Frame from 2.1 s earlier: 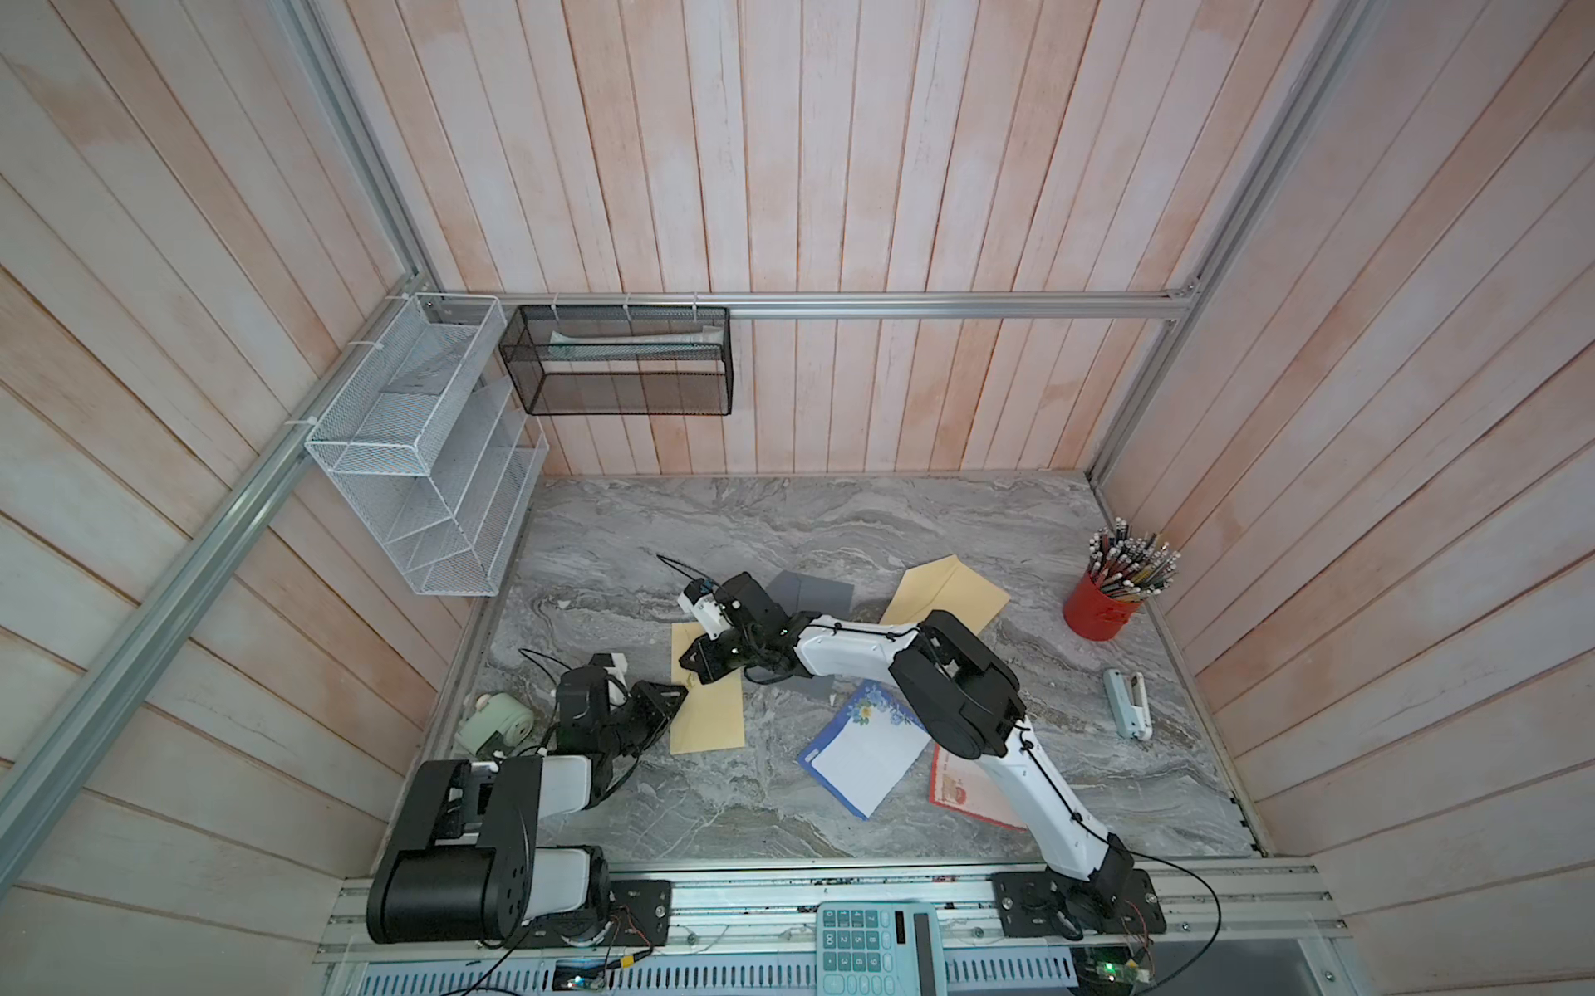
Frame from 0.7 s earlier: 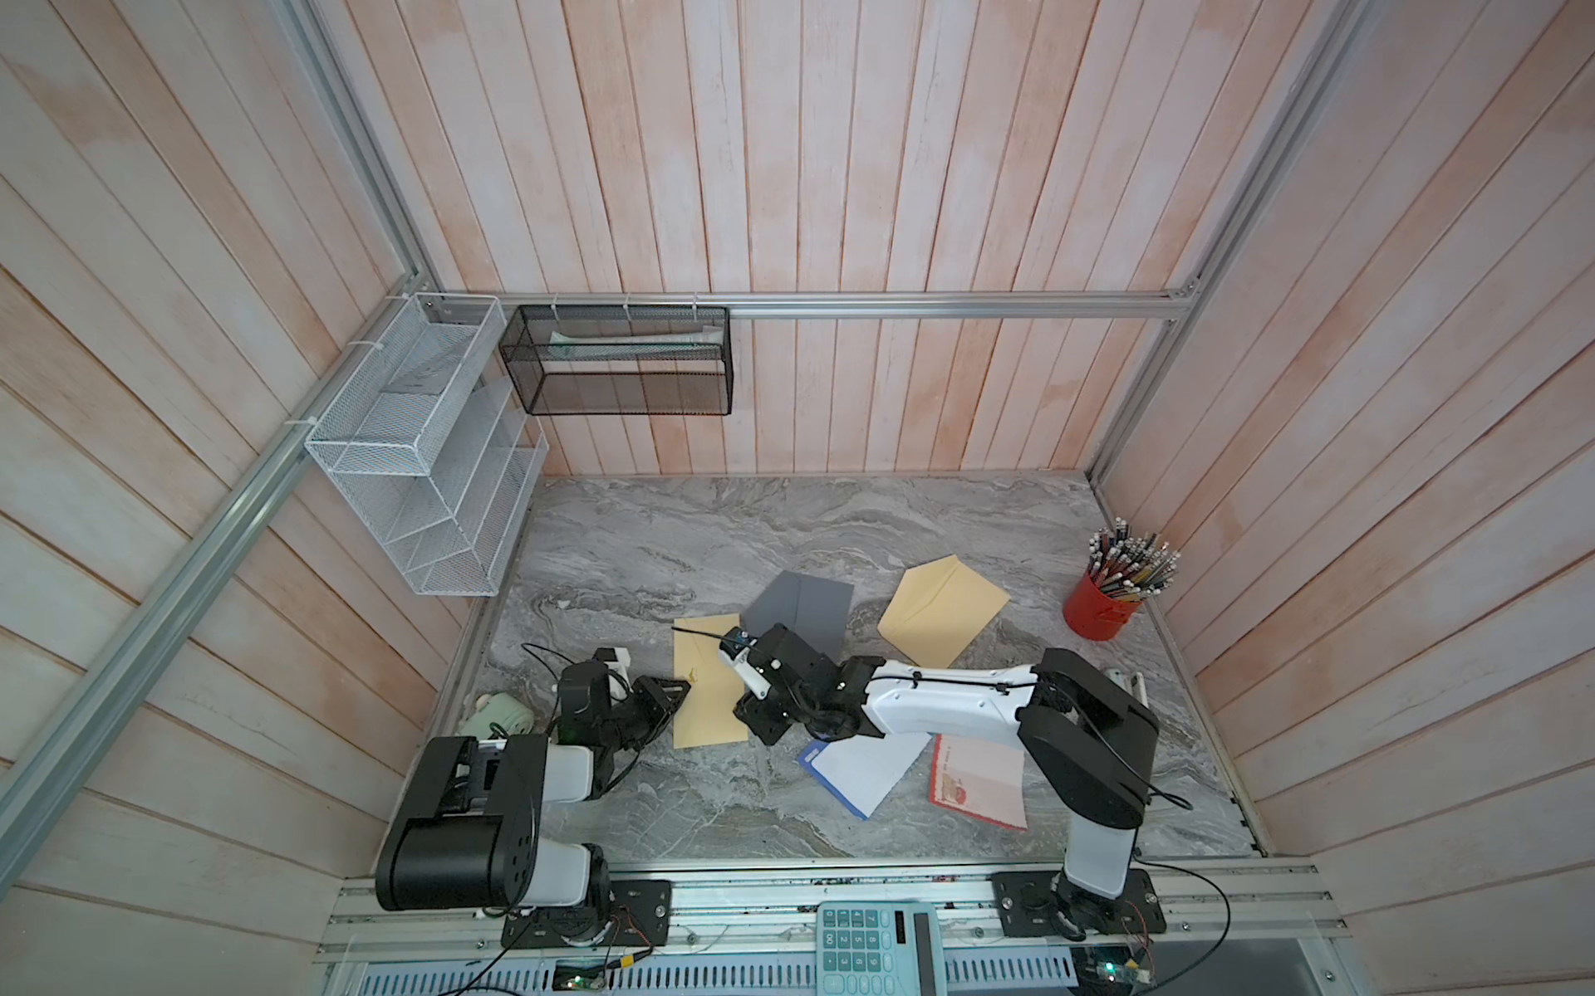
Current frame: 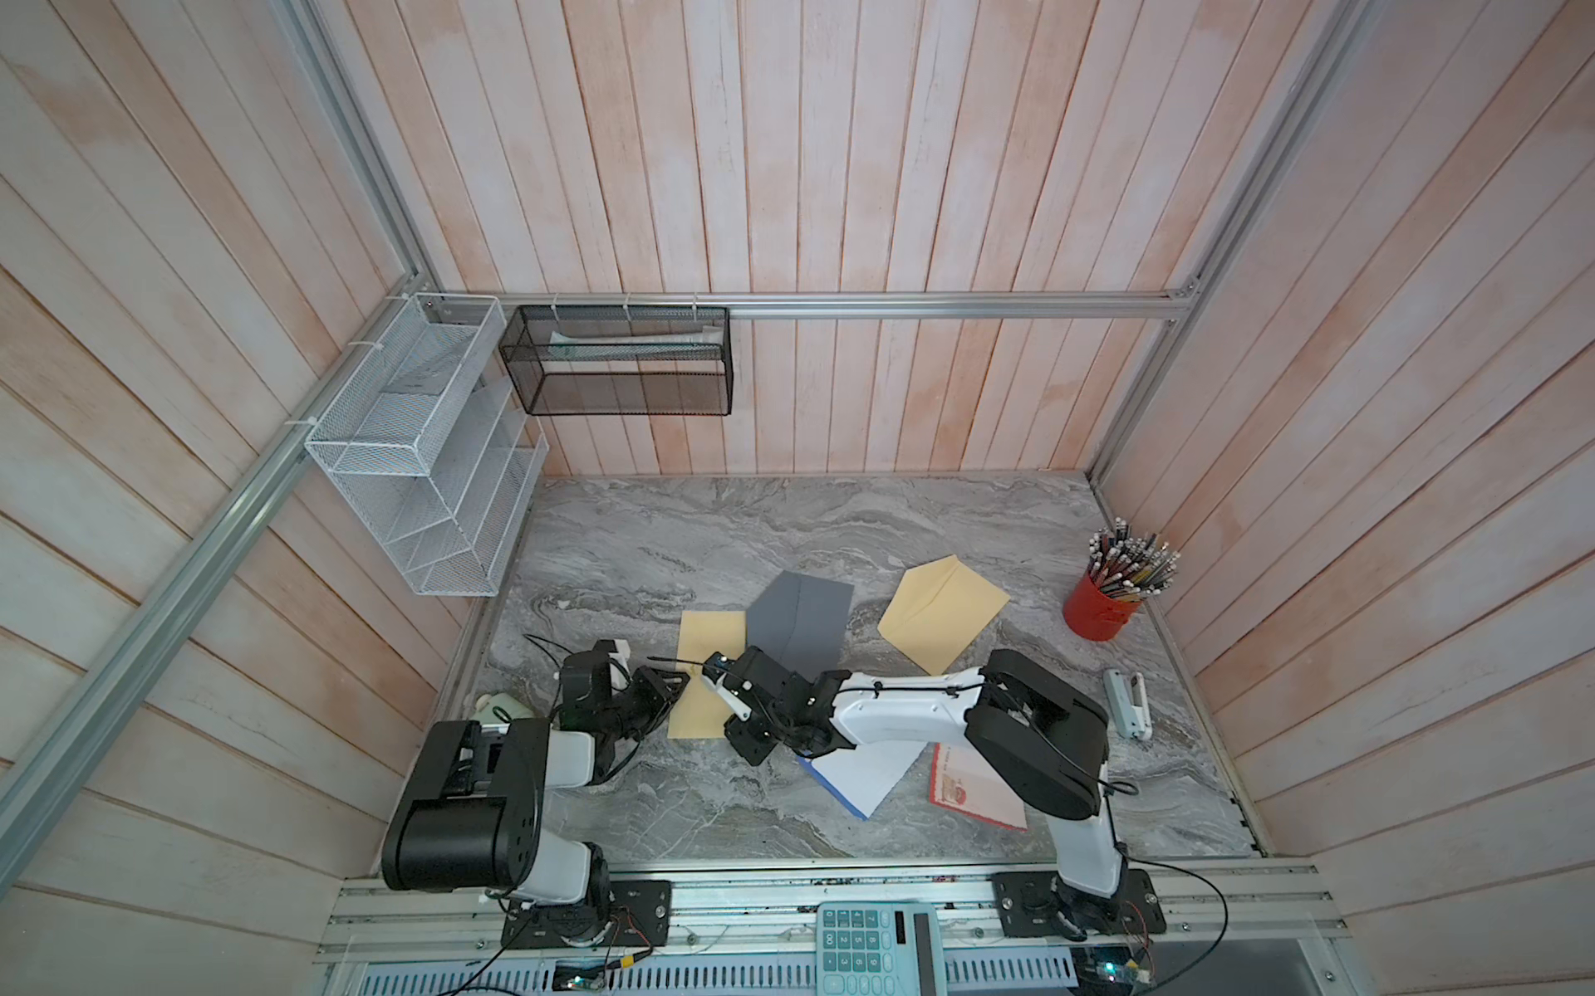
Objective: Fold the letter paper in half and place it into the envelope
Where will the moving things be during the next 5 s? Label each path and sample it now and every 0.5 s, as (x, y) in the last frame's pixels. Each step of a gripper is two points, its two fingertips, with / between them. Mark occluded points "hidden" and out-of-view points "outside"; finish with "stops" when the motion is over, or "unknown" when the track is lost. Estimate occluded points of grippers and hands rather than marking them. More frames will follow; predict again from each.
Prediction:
blue-bordered letter paper: (865, 749) (865, 749) (865, 749) (865, 749) (865, 749) (863, 747) (858, 746) (849, 739) (835, 730) (818, 715) (810, 712)
robot's left gripper: (681, 685)/(687, 677) (674, 642)/(681, 632) (657, 588)/(673, 573) (712, 675)/(735, 665) (761, 762)/(788, 753) (778, 767)/(805, 757) (799, 763)/(823, 752) (813, 763)/(823, 758) (793, 727)/(794, 727) (773, 716)/(774, 716) (766, 717)/(766, 717)
robot's right gripper: (727, 737)/(740, 723) (714, 685)/(727, 675) (716, 660)/(736, 643) (822, 686)/(861, 667) (878, 718)/(911, 715) (876, 716)/(901, 716) (872, 715)/(894, 714) (868, 714)/(890, 714) (869, 717)/(892, 717) (848, 707)/(871, 703) (844, 709)/(867, 703)

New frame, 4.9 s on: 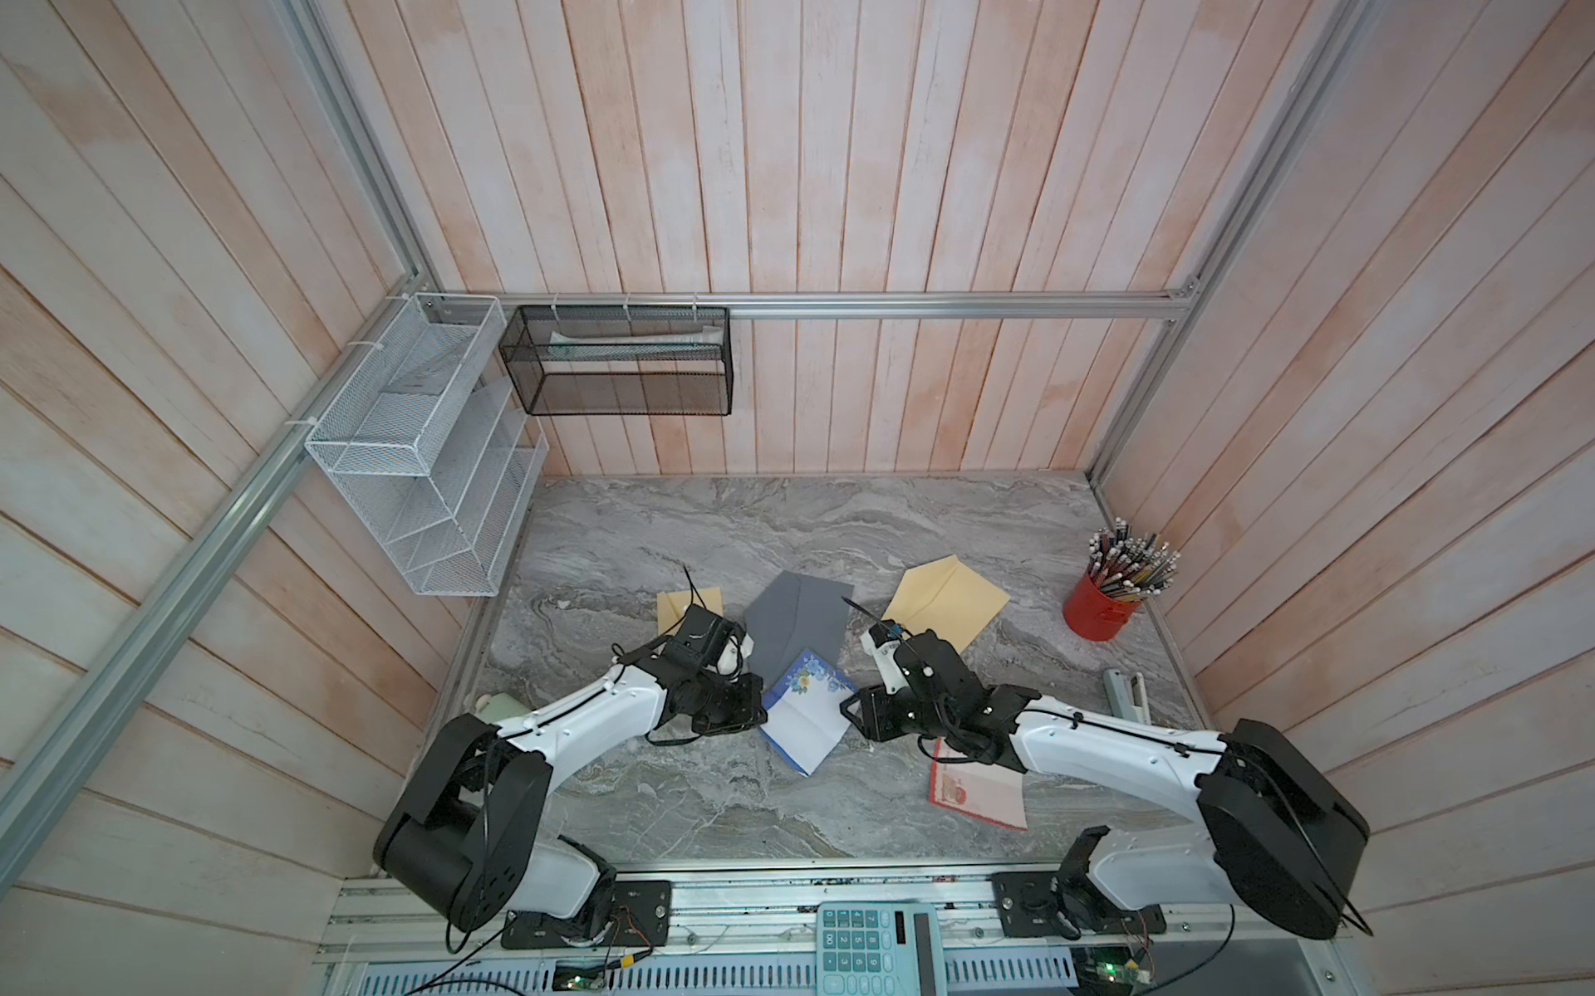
robot's left gripper: (766, 719)/(766, 719) (766, 709)/(766, 708) (763, 702)/(767, 702) (755, 687)/(780, 682) (722, 704)/(752, 693) (719, 745)/(742, 733) (732, 757)/(748, 747) (755, 717)/(771, 708) (790, 701)/(805, 694) (798, 708)/(814, 701) (805, 711)/(822, 706)

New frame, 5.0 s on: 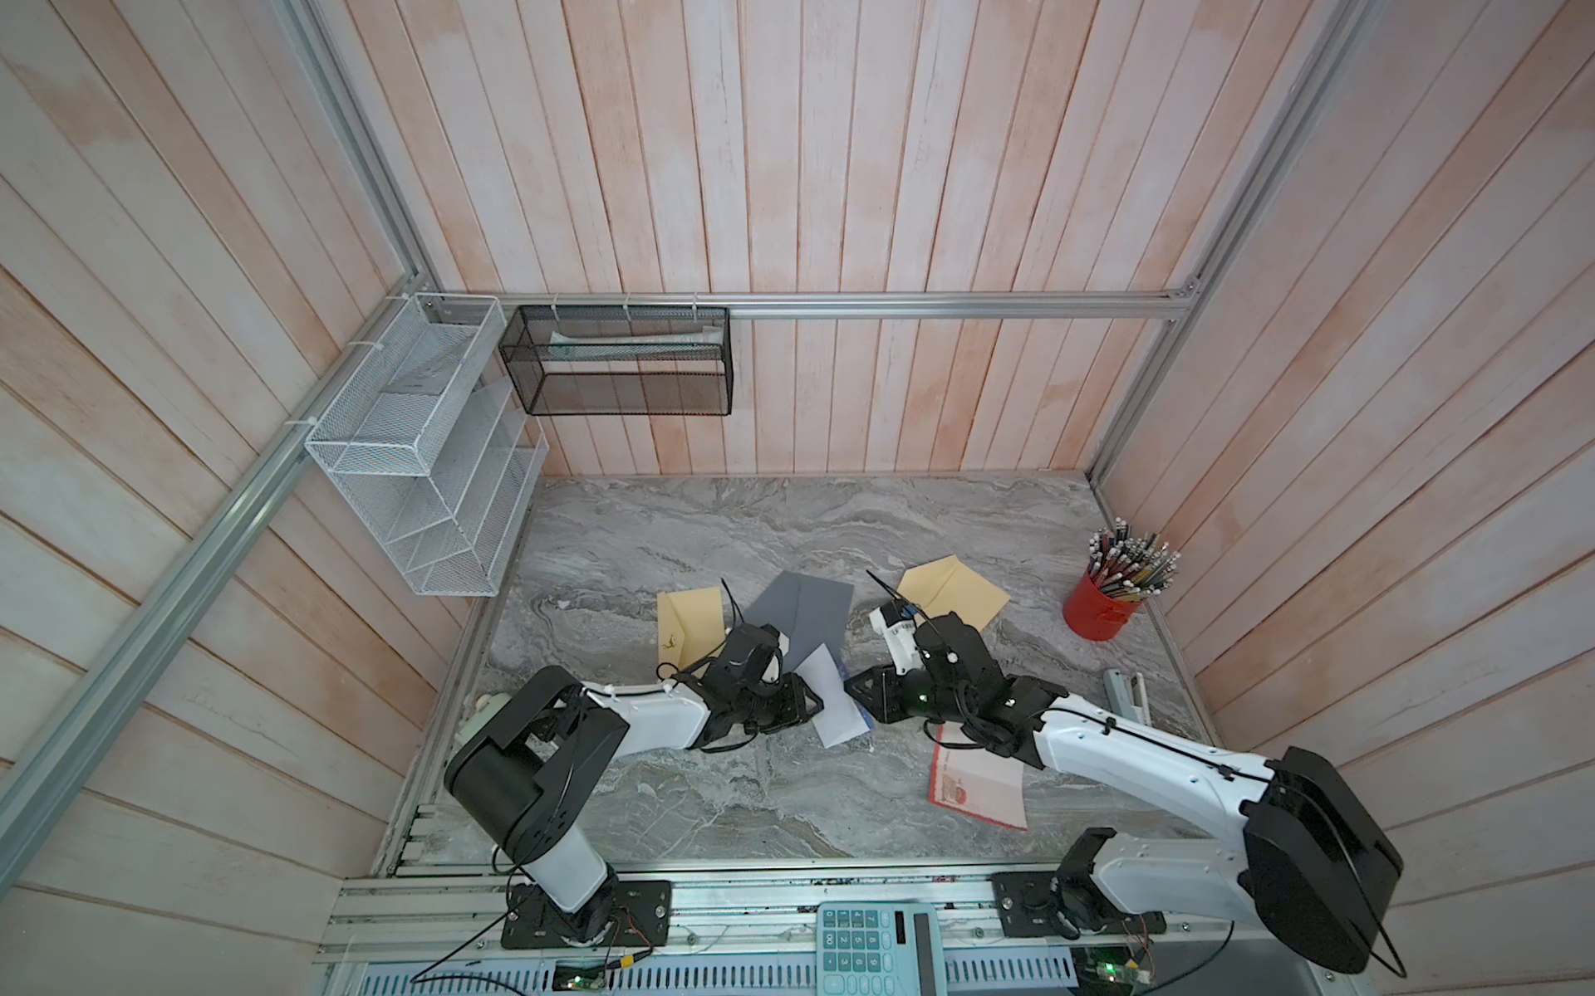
blue-bordered letter paper: (827, 697) (827, 699) (827, 701) (825, 702) (822, 702) (822, 682) (830, 665) (835, 667) (837, 660) (837, 660) (848, 653)
robot's left gripper: (805, 711)/(822, 706) (807, 711)/(824, 706) (804, 698)/(823, 693) (795, 714)/(815, 708) (806, 711)/(820, 706) (813, 692)/(813, 692) (816, 676)/(816, 676) stops
robot's right gripper: (845, 686)/(855, 684) (839, 697)/(848, 695) (851, 711)/(860, 710) (850, 710)/(857, 709) (846, 709)/(854, 708) (849, 691)/(870, 690) (863, 658)/(882, 655) (848, 661)/(861, 657) (835, 666)/(842, 662) stops

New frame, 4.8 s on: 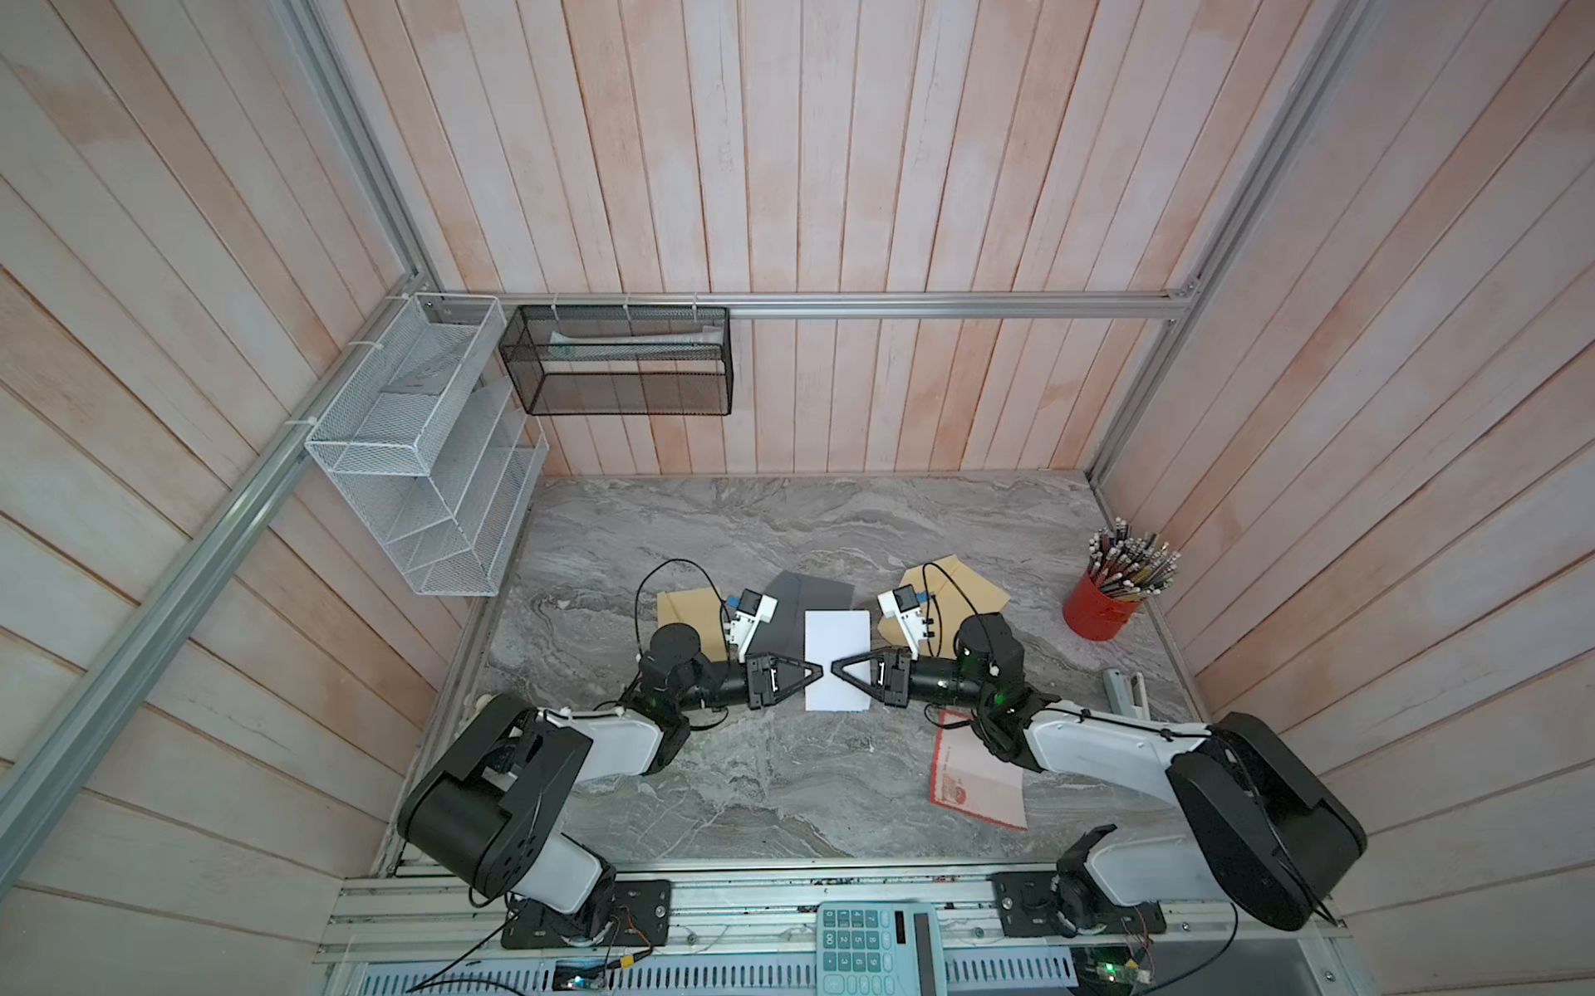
blue-bordered letter paper: (837, 660) (864, 642) (879, 645) (882, 651) (882, 650) (882, 650) (882, 650) (882, 652) (896, 632) (893, 634) (852, 670)
grey envelope: (797, 632) (797, 632) (797, 632) (797, 632) (797, 632) (802, 632) (806, 632) (811, 624) (806, 589) (814, 585) (810, 650)
robot's left gripper: (821, 671)/(821, 671) (791, 641)/(805, 640) (742, 628)/(765, 626) (738, 622)/(758, 619) (747, 625)/(765, 623) (757, 635)/(773, 632) (767, 639)/(776, 637) (776, 636)/(776, 636) (778, 590)/(778, 590) (786, 589)/(786, 589) (791, 633)/(791, 634)
robot's right gripper: (833, 668)/(834, 667) (851, 652)/(852, 652) (878, 649)/(878, 649) (880, 656)/(880, 656) (879, 657)/(880, 657) (879, 656)/(879, 656) (878, 656)/(878, 656) (878, 659)/(878, 659) (891, 636)/(892, 635) (893, 640)/(894, 639) (860, 680)/(861, 678)

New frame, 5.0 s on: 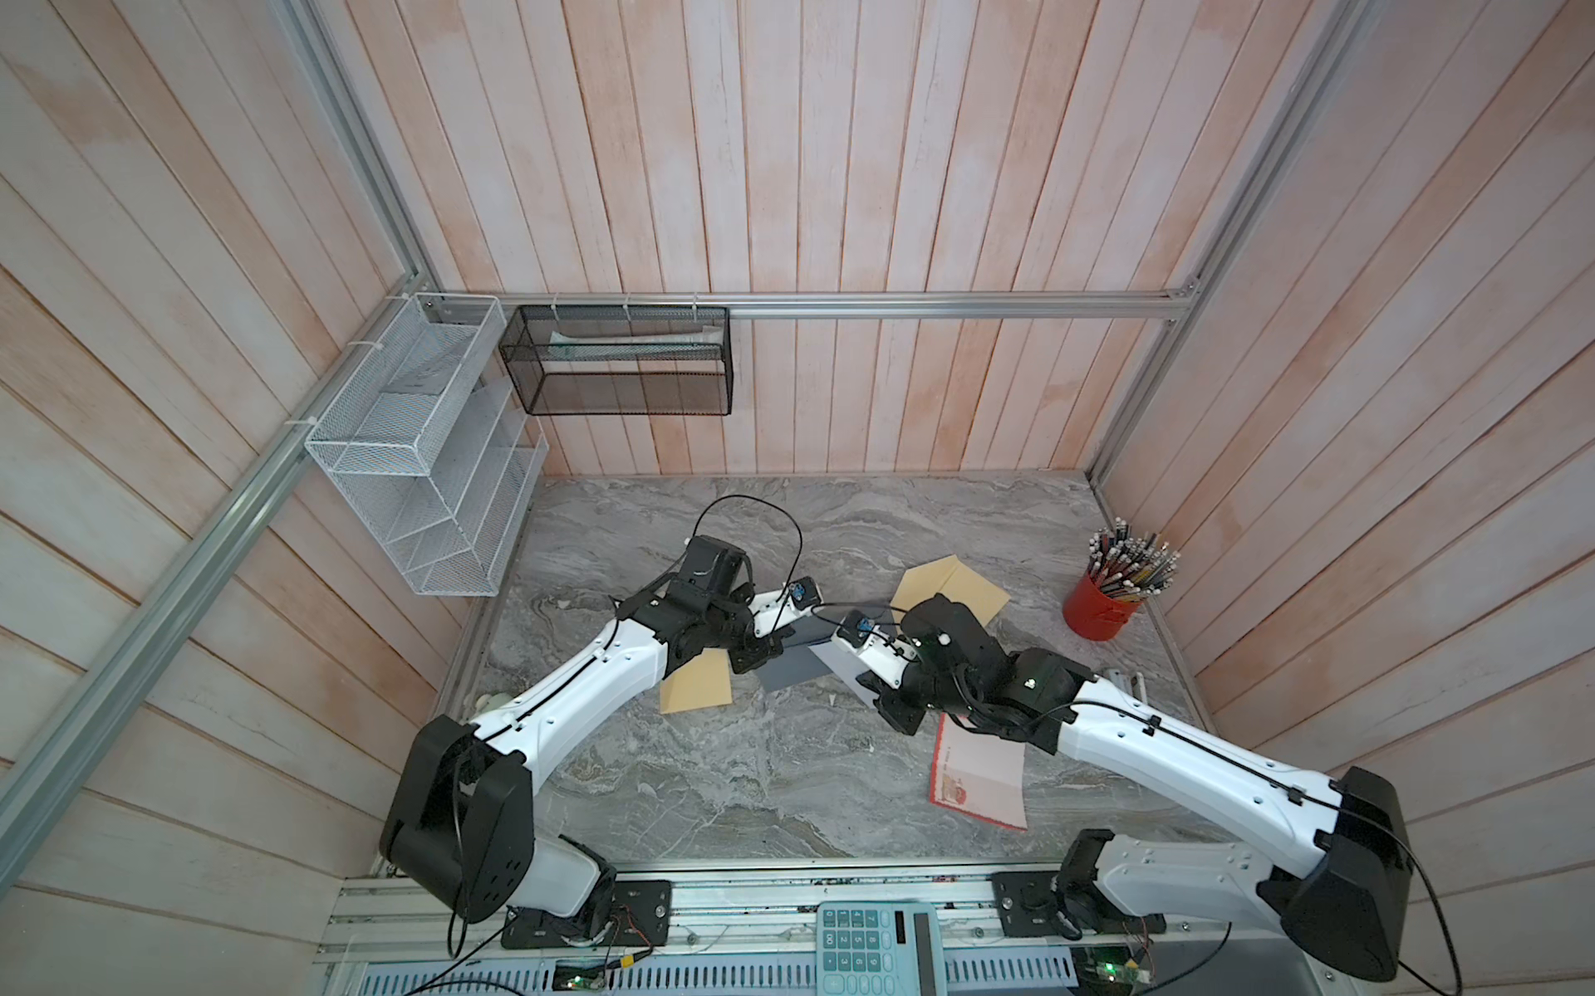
blue-bordered letter paper: (852, 670) (856, 676) (845, 685) stops
grey envelope: (810, 650) (822, 664) (825, 675) (825, 692) (825, 689) (825, 687) (825, 691) stops
robot's left gripper: (791, 633)/(791, 634) (799, 654)/(799, 655) (804, 669)/(804, 669) (812, 673)/(812, 673) (811, 675)/(811, 675) (813, 681)/(813, 681) stops

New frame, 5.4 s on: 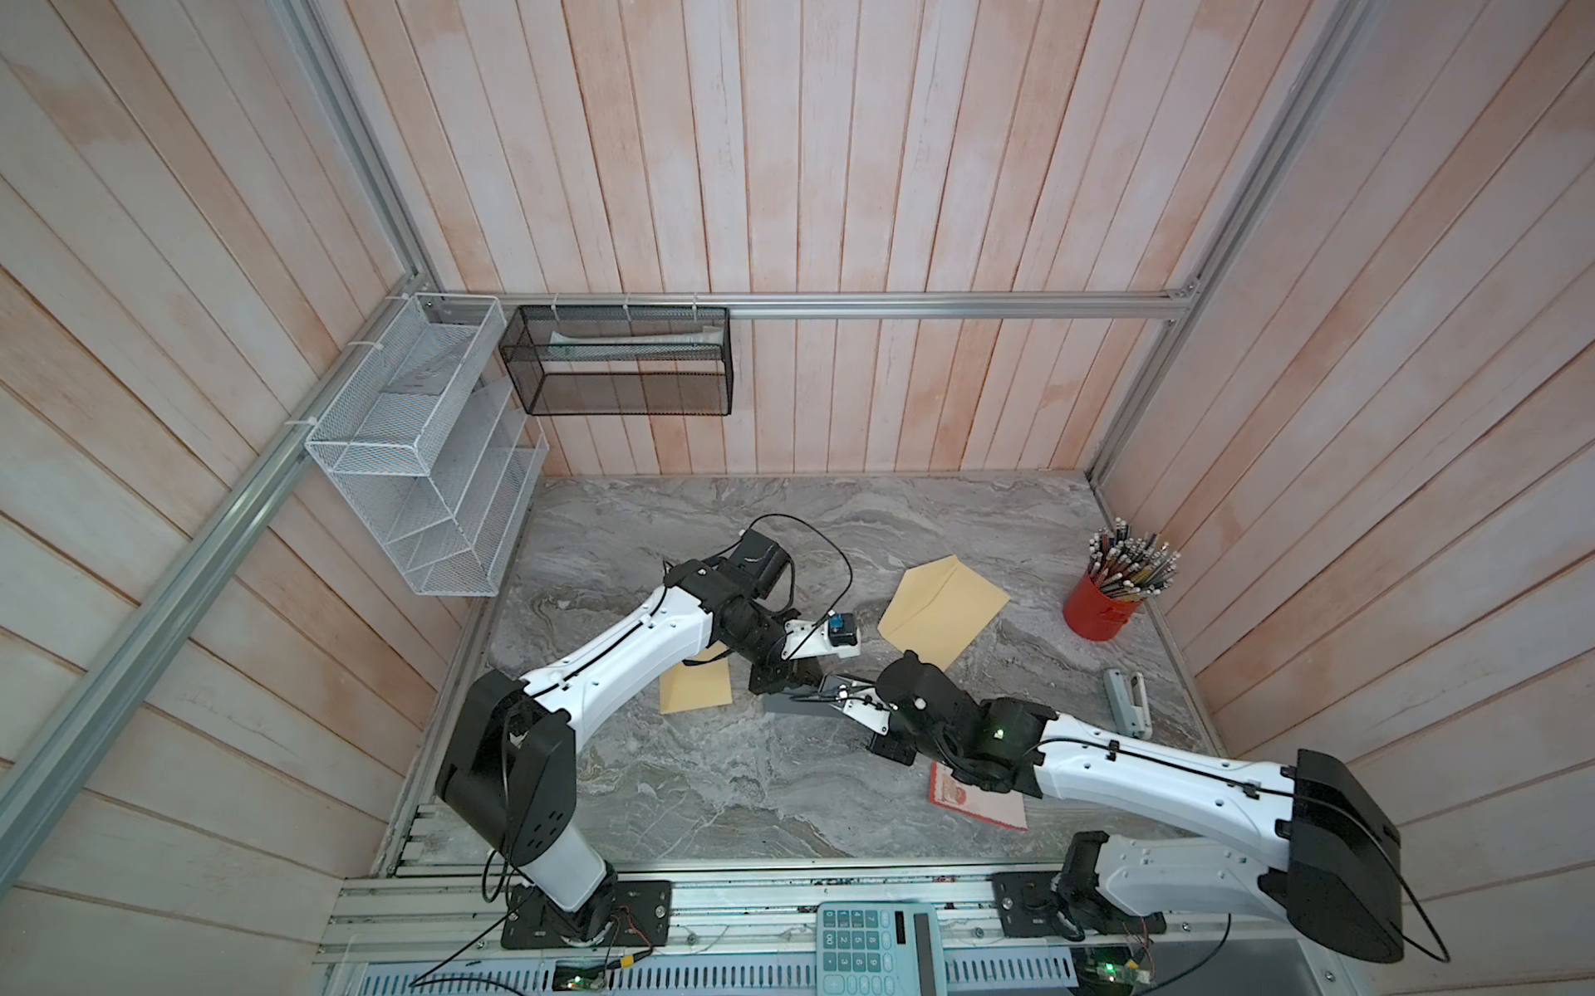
blue-bordered letter paper: (842, 697) (842, 700) (842, 694) (841, 690) (840, 687) (842, 684) (841, 681) (844, 674) (855, 666) (870, 655) (875, 640)
grey envelope: (825, 697) (825, 710) (825, 700) (825, 694) (825, 690) (825, 693) (824, 692) (826, 681) (836, 676) (852, 671) (862, 655)
robot's left gripper: (822, 684)/(822, 684) (823, 684)/(823, 685) (822, 684)/(822, 684) (824, 686)/(824, 686) (825, 687)/(825, 687) (826, 687)/(826, 687) (825, 687)/(825, 688) (827, 689)/(827, 689) (827, 687)/(827, 687) (830, 649)/(830, 650) (832, 643)/(832, 643)
robot's right gripper: (862, 700)/(862, 698) (862, 708)/(866, 698) (862, 706)/(865, 699) (858, 705)/(861, 699) (858, 702)/(864, 691) (871, 699)/(881, 684) (876, 692)/(883, 682) (878, 681)/(890, 667) (883, 677)/(900, 660) (912, 644)/(960, 624) (899, 639)/(943, 641)

